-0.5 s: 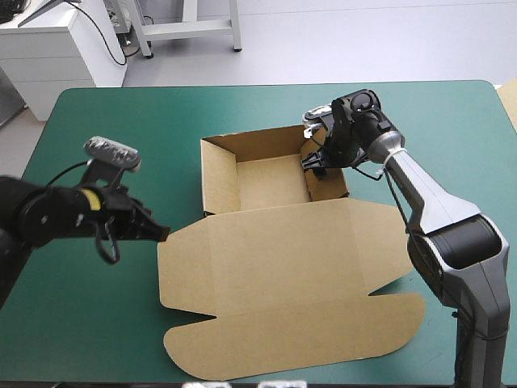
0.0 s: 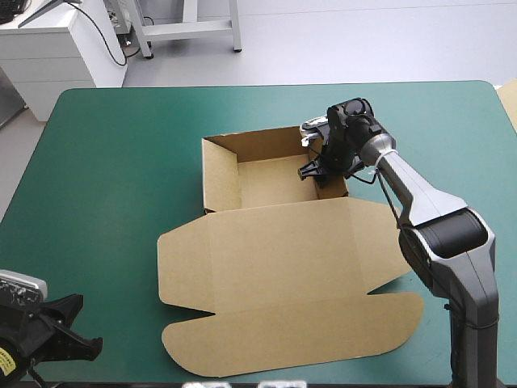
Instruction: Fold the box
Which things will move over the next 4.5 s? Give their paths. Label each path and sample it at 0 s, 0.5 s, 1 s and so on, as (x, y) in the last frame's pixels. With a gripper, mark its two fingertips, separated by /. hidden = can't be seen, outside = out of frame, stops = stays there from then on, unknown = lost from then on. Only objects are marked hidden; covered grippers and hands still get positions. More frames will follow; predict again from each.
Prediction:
brown cardboard box: (284, 247) (360, 215) (433, 185) (446, 196) (453, 202) stops
left gripper: (81, 297)/(101, 343) (85, 302)/(104, 346) (89, 307)/(107, 350) (90, 302)/(108, 347) (92, 289)/(109, 337) (93, 282)/(110, 339) (87, 296)/(104, 360) (87, 302)/(104, 369) (91, 306)/(109, 373) (92, 306)/(110, 373)
right gripper: (322, 186)/(329, 183) (420, 158)/(424, 158) (515, 132)/(515, 133) outside (504, 83)/(486, 91) (448, 146)/(428, 171) (429, 225)/(408, 276) (439, 273)/(414, 343) (445, 290)/(415, 355) (444, 290)/(414, 353)

